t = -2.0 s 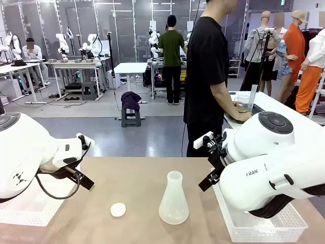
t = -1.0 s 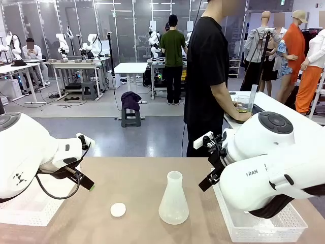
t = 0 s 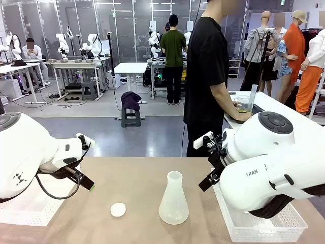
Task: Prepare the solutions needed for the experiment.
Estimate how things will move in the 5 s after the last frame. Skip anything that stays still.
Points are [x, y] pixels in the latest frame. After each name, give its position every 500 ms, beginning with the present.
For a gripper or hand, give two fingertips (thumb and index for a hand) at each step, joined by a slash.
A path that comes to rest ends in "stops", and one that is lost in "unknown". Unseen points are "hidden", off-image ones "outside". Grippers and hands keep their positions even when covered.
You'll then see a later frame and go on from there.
plastic graduated cylinder: [252, 101] [252, 101] [252, 101] [252, 101] [252, 101] [252, 101] [252, 101] [250, 101] [242, 98] [223, 97] [188, 100]
clear plastic beaker with handle: [243, 104] [243, 104] [243, 104] [243, 104] [243, 104] [243, 104] [243, 104] [243, 104] [243, 101] [232, 102] [206, 106]
hand on the left: [250, 113]/[253, 116] [250, 113]/[253, 116] [250, 113]/[253, 116] [250, 113]/[253, 116] [250, 113]/[253, 116] [250, 113]/[253, 116] [250, 112]/[253, 115] [248, 108]/[252, 111] [242, 105]/[245, 108] [224, 104]/[226, 108] [189, 107]/[191, 112]
hand on the right: [237, 102]/[241, 105] [237, 102]/[241, 105] [237, 102]/[241, 105] [237, 102]/[241, 105] [237, 102]/[241, 105] [237, 102]/[241, 105] [237, 102]/[241, 104] [235, 97]/[239, 97] [235, 95]/[240, 95] [226, 94]/[232, 95] [205, 95]/[211, 97]
robot's left gripper: [91, 188]/[75, 177] [91, 188]/[75, 177] [91, 188]/[75, 177] [91, 188]/[75, 177] [93, 186]/[77, 175] [94, 176]/[78, 168] [96, 179]/[81, 171] [101, 154]/[91, 164] [102, 156]/[93, 169] [87, 145]/[87, 164] [79, 139]/[86, 160]
robot's right gripper: [219, 175]/[202, 188] [219, 175]/[202, 188] [219, 175]/[202, 188] [219, 175]/[202, 188] [219, 171]/[202, 184] [221, 157]/[203, 167] [221, 158]/[203, 167] [211, 159]/[193, 154] [208, 158]/[190, 149] [209, 156]/[199, 137] [208, 153]/[208, 128]

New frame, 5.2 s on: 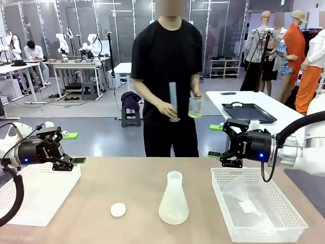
plastic graduated cylinder: [174, 102] [160, 109] [146, 116] [140, 122] [138, 128] [131, 130] [125, 130] [120, 132] [123, 132] [125, 132] [128, 132]
clear plastic beaker with handle: [196, 107] [185, 117] [174, 126] [173, 134] [175, 142] [171, 141] [167, 139] [163, 137] [161, 140] [161, 142] [162, 143]
hand on the left: [175, 108]/[177, 113] [163, 116]/[162, 122] [151, 124]/[147, 131] [146, 130]/[142, 138] [144, 136]/[139, 145] [137, 138]/[133, 146] [132, 138]/[129, 146] [127, 140]/[125, 148] [130, 139]/[127, 148] [133, 139]/[129, 148] [136, 139]/[132, 147]
hand on the right: [196, 96]/[202, 98] [187, 104]/[193, 108] [179, 112]/[185, 118] [179, 120]/[185, 126] [181, 127]/[187, 133] [176, 126]/[182, 132] [171, 123]/[178, 130] [167, 121]/[174, 127] [166, 124]/[173, 130] [166, 126]/[173, 132] [168, 128]/[174, 134]
robot's right gripper: [208, 153]/[210, 128] [208, 152]/[211, 128] [202, 163]/[195, 143] [232, 158]/[219, 150] [231, 159]/[218, 150] [234, 163]/[225, 164] [235, 164]/[234, 173] [235, 164]/[234, 173] [232, 163]/[241, 174] [232, 166]/[245, 175] [233, 175]/[247, 181]

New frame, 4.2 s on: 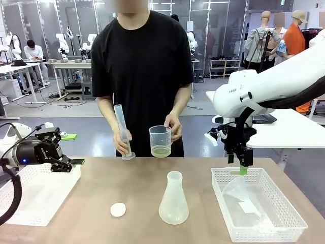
clear plastic funnel: [239, 194] [239, 194] [239, 194] [239, 194] [239, 194] [239, 192] [238, 178] [236, 165] [238, 149] [239, 144] [231, 144]
plastic graduated cylinder: [123, 132] [126, 132] [129, 132] [132, 132] [133, 132] [135, 132] [134, 133] stops
clear plastic beaker with handle: [160, 141] [162, 143] [163, 144] [164, 145] [165, 145] [167, 145] [167, 145] [167, 145] [168, 145] stops
hand on the left: [131, 139]/[127, 148] [134, 139]/[130, 148] [137, 138]/[133, 147] [140, 138]/[136, 147] [141, 139]/[138, 147] [142, 139]/[139, 148] stops
hand on the right: [166, 126]/[172, 131] [167, 127]/[173, 133] [168, 128]/[175, 134] [170, 130]/[176, 136] [171, 129]/[177, 135] [172, 129]/[178, 135] [172, 129]/[178, 135] [173, 129]/[179, 135] [173, 129]/[179, 135] [174, 129]/[181, 135] [176, 129]/[182, 135]
robot's right gripper: [231, 164]/[242, 174] [232, 170]/[246, 177] [233, 178]/[248, 183] [236, 185]/[249, 188] [242, 188]/[247, 190] [243, 187]/[244, 188] [242, 183]/[242, 184] [238, 162]/[239, 162] [245, 143]/[245, 144] stops

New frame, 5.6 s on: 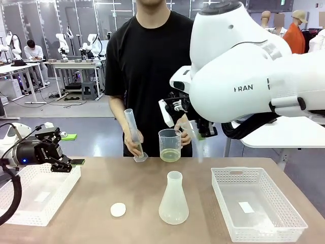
clear plastic funnel: [193, 137] [169, 131] [166, 134] [167, 136] [170, 142] [170, 149] [170, 156] [171, 163] [171, 169] [172, 174] [173, 175]
robot's right gripper: [198, 136]/[199, 137] [175, 132]/[176, 133] [175, 134]/[175, 135] [176, 136]/[177, 137] [179, 143]/[180, 145] [179, 151]/[180, 152] [179, 157]/[180, 158] [179, 165]/[179, 166] [180, 170]/[181, 171] [180, 177]/[181, 178] [175, 175]/[178, 183]

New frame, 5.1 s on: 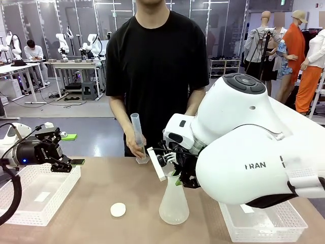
clear plastic beaker with handle: [174, 145] [177, 145] [178, 144] [180, 141] [184, 134] [189, 134] [192, 136] [194, 138] [197, 139] [198, 139] [199, 137]
hand on the left: [146, 144]/[142, 150] [145, 146]/[141, 150] [142, 142]/[138, 149] [142, 140]/[139, 148] [139, 136]/[138, 148] [136, 131]/[134, 143] [136, 131]/[133, 143] [137, 131]/[132, 143] [137, 131]/[131, 142] [136, 130]/[130, 142] [135, 128]/[129, 140]
hand on the right: [180, 129]/[186, 136] [182, 129]/[188, 135] [183, 128]/[189, 134] [184, 124]/[191, 130] [187, 118]/[194, 123] [190, 115]/[198, 119] [191, 116]/[199, 120] [191, 118]/[198, 122] [190, 121]/[198, 123] [188, 121]/[196, 122] [187, 120]/[196, 121]
robot's right gripper: [174, 174]/[179, 184] [174, 171]/[182, 188] [174, 170]/[182, 189] [174, 169]/[182, 188] [183, 148]/[192, 167] [225, 144]/[228, 160] [229, 146]/[230, 162] [257, 159]/[253, 171] [267, 177]/[255, 173] [254, 164]/[243, 153] [238, 165]/[230, 152]

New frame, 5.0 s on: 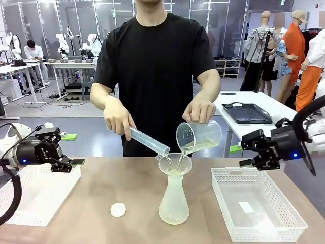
plastic graduated cylinder: [143, 139] [143, 137] [143, 135] [143, 133] [140, 132] [136, 132] [132, 132] [129, 133] [147, 136] [194, 153] [222, 164]
clear plastic beaker with handle: [199, 137] [199, 137] [198, 136] [198, 135] [190, 138] [183, 142] [178, 144] [186, 142] [201, 147] [234, 165] [254, 176]
hand on the left: [135, 128]/[129, 140] [136, 126]/[130, 138] [138, 125]/[131, 136] [139, 123]/[132, 134] [138, 128]/[133, 137] [137, 132]/[135, 140] [136, 136]/[135, 143] [134, 136]/[133, 143] [147, 137]/[150, 144] [194, 151]/[197, 160] [222, 159]/[225, 169]
hand on the right: [187, 120]/[196, 121] [186, 120]/[193, 121] [184, 120]/[191, 121] [182, 120]/[188, 120] [183, 123]/[189, 126] [183, 126]/[189, 132] [184, 128]/[190, 136] [185, 126]/[194, 131] [200, 130]/[207, 133] [234, 146]/[241, 150] [254, 156]/[262, 160]
robot's right gripper: [238, 165]/[230, 152] [233, 174]/[226, 159] [232, 171]/[226, 155] [232, 171]/[227, 155] [232, 171]/[226, 155] [232, 171]/[226, 155] [229, 170]/[221, 155] [216, 161]/[204, 150] [215, 161]/[203, 150] [214, 164]/[200, 156] [203, 166]/[186, 159]

